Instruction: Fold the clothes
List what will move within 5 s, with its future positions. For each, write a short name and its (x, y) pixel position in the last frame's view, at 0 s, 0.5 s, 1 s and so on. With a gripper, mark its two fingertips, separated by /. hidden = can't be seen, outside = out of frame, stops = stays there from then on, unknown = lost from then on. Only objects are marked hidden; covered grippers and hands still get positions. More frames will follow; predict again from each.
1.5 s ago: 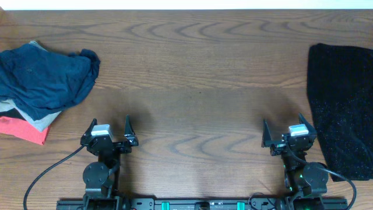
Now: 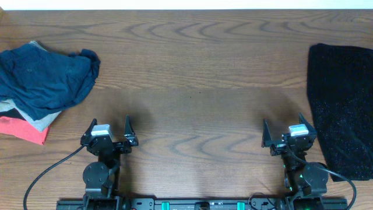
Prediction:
black garment: (346, 111) (346, 111) (346, 111) (346, 111) (346, 111) (346, 111) (346, 111) (347, 111) (332, 100) (308, 100) (303, 100)
robot's left gripper: (97, 120)/(128, 117) (97, 120)/(128, 117) (97, 120)/(128, 117) (100, 126)/(130, 123) (96, 111)/(127, 107) (97, 108)/(128, 103) (97, 107)/(128, 103) (98, 107)/(129, 102) (97, 100)/(129, 95) stops
robot's right gripper: (265, 120)/(297, 114) (265, 120)/(297, 114) (265, 120)/(298, 114) (270, 124)/(302, 122) (276, 124)/(308, 125) (320, 119)/(350, 137) (332, 142)/(352, 166) (327, 152)/(334, 160) (294, 122)/(294, 122) (268, 108)/(277, 111) (303, 143)/(313, 153)

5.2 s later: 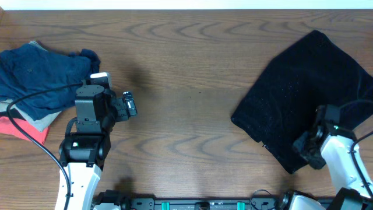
black garment: (303, 100) (293, 92) (283, 84) (273, 76) (264, 74) (257, 73) (257, 73) (238, 69) (224, 67) (224, 67) (208, 86)
robot's left gripper: (99, 98)/(129, 93) (98, 98)/(129, 93) (105, 97)/(135, 93) (117, 97)/(145, 94) (118, 96)/(146, 94) (146, 93)/(172, 95) (172, 90)/(189, 92) (153, 55)/(159, 54) (154, 111)/(175, 99) (187, 123)/(200, 118) (155, 138)/(156, 138)
robot's right gripper: (301, 151)/(311, 161) (298, 92)/(298, 92) (259, 62)/(259, 62) (261, 56)/(261, 56) (208, 76)/(228, 69) (264, 92)/(293, 95) (269, 107)/(299, 113) (272, 105)/(302, 112) (275, 97)/(304, 106) (278, 94)/(307, 104) (276, 102)/(303, 112)

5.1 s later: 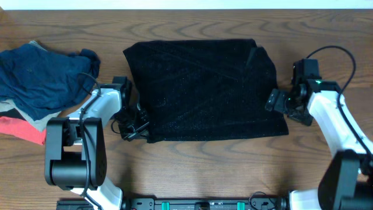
black garment: (204, 90) (204, 99) (204, 106) (204, 106) (204, 106) (204, 106) (205, 103) (207, 100) (207, 98) (207, 98) (202, 95)
robot's left gripper: (150, 138)/(151, 138) (148, 137)/(149, 137) (142, 149)/(143, 149) (141, 146)/(141, 145) (141, 144)/(142, 144) (141, 144)/(142, 144) (142, 142)/(142, 142) (142, 141)/(143, 141) (142, 141)/(143, 140) (142, 141)/(143, 140) (139, 148)/(140, 147)
robot's right gripper: (271, 106)/(297, 117) (268, 128)/(282, 137) (279, 143)/(291, 152) (250, 101)/(270, 99) (235, 98)/(251, 91) (243, 84)/(243, 84) (260, 41)/(289, 43) (253, 127)/(280, 135) (257, 145)/(278, 164) (260, 154)/(269, 170) (270, 145)/(270, 145)

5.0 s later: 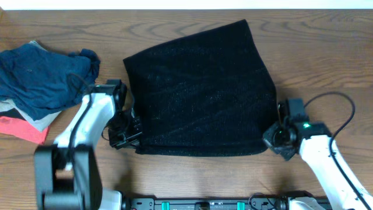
black garment: (202, 95) (203, 95) (204, 94) (202, 97) (201, 101) (201, 105) (202, 107) (202, 107) (202, 108) (200, 110) (205, 104)
robot's left gripper: (139, 148)/(140, 147) (136, 147)/(136, 147) (136, 124)/(137, 124) (135, 131)/(136, 131) (135, 133)/(135, 133) (134, 133)/(135, 133) (134, 133)/(134, 133) (134, 133)/(134, 133) (133, 134)/(134, 133) (133, 134)/(134, 134) (129, 140)/(129, 139)
robot's right gripper: (270, 145)/(270, 145) (292, 117)/(292, 117) (280, 83)/(280, 83) (280, 123)/(280, 123) (272, 152)/(277, 155) (264, 148)/(280, 162) (264, 133)/(280, 146) (259, 131)/(279, 145) (255, 140)/(272, 151) (254, 149)/(254, 149) (272, 110)/(272, 110)

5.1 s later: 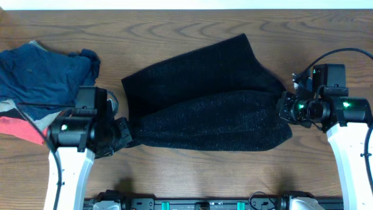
black garment: (207, 101) (216, 97) (204, 88) (204, 85) (204, 85) (205, 84) (205, 84) (200, 84) (183, 86) (182, 87) (188, 85)
robot's left gripper: (127, 139)/(128, 138) (125, 122)/(125, 122) (125, 93)/(125, 92) (119, 107)/(136, 97) (126, 104)/(149, 92) (126, 103)/(147, 91) (140, 105)/(151, 98) (143, 94)/(144, 93) (144, 87)/(145, 86) (145, 85)/(146, 84) (160, 80)/(161, 80)
robot's right gripper: (274, 109)/(274, 109) (279, 92)/(279, 92) (259, 58)/(259, 58) (236, 58)/(258, 63) (231, 65)/(253, 68) (227, 77)/(251, 77) (219, 78)/(242, 76) (213, 81)/(220, 80) (167, 109)/(172, 106) (194, 82)/(207, 80) (219, 91)/(227, 90)

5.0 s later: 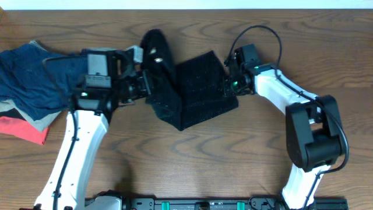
black garment: (188, 85) (189, 94) (195, 97) (200, 98) (206, 105) (215, 99) (217, 97) (218, 98) (124, 58) (44, 67) (56, 79)
robot's left gripper: (160, 80)/(161, 80) (191, 84)/(194, 83) (170, 76)/(182, 73) (161, 78)/(173, 75) (163, 112)/(174, 109) (159, 116)/(179, 113) (176, 93)/(197, 91) (206, 108)/(208, 108) (116, 61)/(118, 60) (26, 69)/(27, 67) (38, 89)/(54, 66)
robot's right gripper: (219, 91)/(227, 90) (196, 107)/(207, 105) (236, 87)/(253, 89) (210, 79)/(226, 77) (211, 107)/(227, 106) (219, 88)/(240, 85) (228, 75)/(259, 71) (231, 82)/(262, 78) (242, 81)/(273, 79) stops

